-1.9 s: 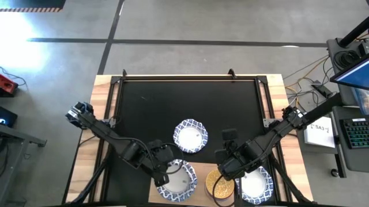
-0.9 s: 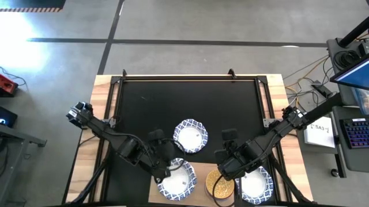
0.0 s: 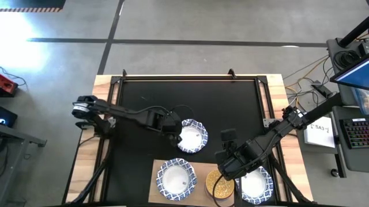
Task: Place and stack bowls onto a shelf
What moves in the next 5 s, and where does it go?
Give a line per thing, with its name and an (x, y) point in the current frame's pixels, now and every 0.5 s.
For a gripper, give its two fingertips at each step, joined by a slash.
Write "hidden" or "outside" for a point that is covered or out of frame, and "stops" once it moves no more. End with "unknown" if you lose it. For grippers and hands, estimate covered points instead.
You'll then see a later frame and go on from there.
blue and white patterned bowl: (190, 136) (190, 136) (190, 140) (190, 139) (191, 132) (192, 131) (193, 130) (195, 130) (198, 130) (199, 133) (192, 145)
left gripper: (182, 140)/(174, 146) (182, 137)/(176, 143) (184, 142)/(179, 146) (184, 141)/(180, 143) (182, 134)/(179, 137) (180, 134)/(177, 136) (179, 133)/(176, 136) (181, 133)/(176, 137) (181, 133)/(174, 139) (179, 134)/(172, 140) (172, 129)/(165, 135)
right gripper: (219, 162)/(226, 167) (219, 162)/(226, 167) (219, 163)/(226, 168) (217, 157)/(224, 163) (212, 141)/(219, 149) (206, 134)/(213, 141) (201, 128)/(209, 134) (202, 130)/(209, 135) (204, 133)/(209, 136) (205, 134)/(209, 137) (204, 141)/(208, 144)

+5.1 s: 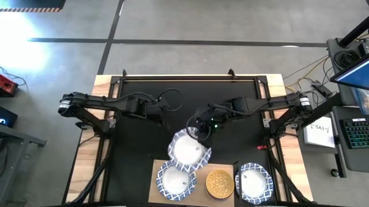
blue and white patterned bowl: (189, 149) (183, 170) (178, 178) stops
left gripper: (171, 126)/(164, 132) (163, 123)/(156, 129) (157, 123)/(149, 129) (157, 123)/(149, 130) (156, 124)/(148, 131) (157, 124)/(148, 131) (157, 124)/(149, 131) (157, 125)/(149, 132) (156, 129)/(147, 135) stops
right gripper: (204, 144)/(208, 147) (198, 165)/(202, 167) (194, 173)/(198, 175) (191, 173)/(197, 177) (189, 171)/(197, 175) (187, 167)/(196, 171) (188, 156)/(197, 161) (198, 145)/(205, 151) (211, 146)/(219, 151) (226, 152)/(233, 157) (240, 166)/(250, 170)

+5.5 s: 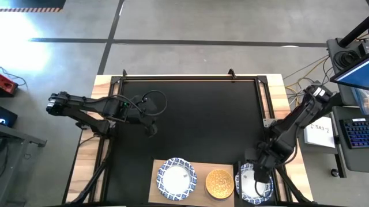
blue and white patterned bowl: (254, 183) (254, 184) (255, 185) (256, 185) (251, 160) (235, 131) (212, 117) (205, 105) (197, 103) (191, 108) (190, 111)
left gripper: (157, 132)/(149, 137) (158, 131)/(150, 137) (158, 131)/(150, 137) (159, 131)/(151, 137) (159, 131)/(151, 137) (160, 131)/(152, 137) (173, 132)/(165, 139) (180, 132)/(172, 137) (182, 129)/(175, 134) stops
right gripper: (255, 179)/(268, 183) (257, 180)/(267, 184) (259, 181)/(266, 184) (261, 182)/(265, 185) (253, 160)/(257, 163) (242, 136)/(244, 139) (226, 115)/(227, 118) (221, 105)/(220, 108) (213, 104)/(212, 107) (206, 108)/(205, 110) (203, 114)/(202, 116)

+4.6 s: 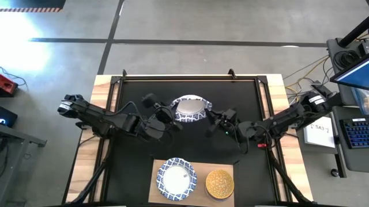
blue and white patterned bowl: (191, 109) (190, 112) (186, 121) (181, 122) (174, 130) (170, 155) (172, 171) (174, 178) stops
left gripper: (182, 127)/(175, 132) (181, 129)/(175, 133) (175, 132)/(172, 135) (170, 132)/(167, 135) (161, 138)/(158, 140) (156, 156)/(152, 159) (160, 169)/(157, 171) (164, 175)/(160, 177) (164, 177)/(160, 180) (164, 173)/(154, 178) (154, 150)/(149, 156)
right gripper: (206, 108)/(205, 110) (202, 115)/(201, 117) (204, 112)/(200, 117) (200, 123)/(200, 130) (202, 135)/(202, 142) (209, 134)/(209, 141) (212, 133)/(211, 140) (212, 133)/(211, 140) (212, 133)/(211, 140) (212, 135)/(212, 142) (217, 128)/(216, 136)

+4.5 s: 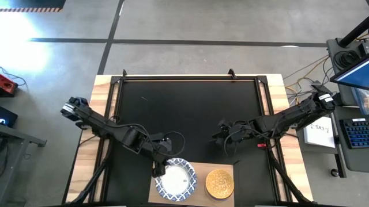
left gripper: (164, 173)/(154, 178) (154, 150)/(149, 156) (145, 127)/(144, 134) (137, 115)/(140, 122) (134, 113)/(138, 120) (135, 115)/(139, 121) (135, 115)/(139, 122) (136, 116)/(139, 122) (137, 116)/(140, 123) (143, 121)/(146, 129) (150, 128)/(153, 135)
right gripper: (212, 135)/(212, 142) (217, 128)/(216, 136) (222, 121)/(221, 129) (225, 119)/(225, 127) (225, 121)/(227, 129) (224, 122)/(225, 130) (225, 119)/(225, 127) (226, 118)/(226, 126) (233, 112)/(233, 120) (236, 109)/(237, 117) (239, 107)/(239, 115)

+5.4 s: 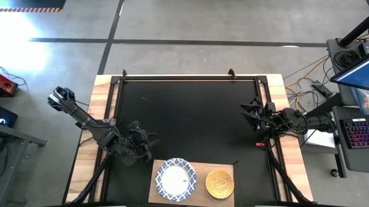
left gripper: (156, 133)/(159, 141) (150, 122)/(152, 129) (145, 117)/(147, 121) (145, 117)/(146, 121) (144, 117)/(146, 123) (142, 114)/(144, 120) (138, 103)/(141, 107) (133, 94)/(137, 98) (131, 92)/(136, 96) stops
right gripper: (240, 105)/(241, 113) (240, 105)/(241, 113) (240, 105)/(241, 113) (240, 105)/(241, 113) (240, 105)/(241, 113) (240, 105)/(241, 113) (240, 105)/(241, 113) (240, 105)/(241, 113) (240, 105)/(241, 113) (243, 98)/(243, 106) (244, 96)/(243, 103)

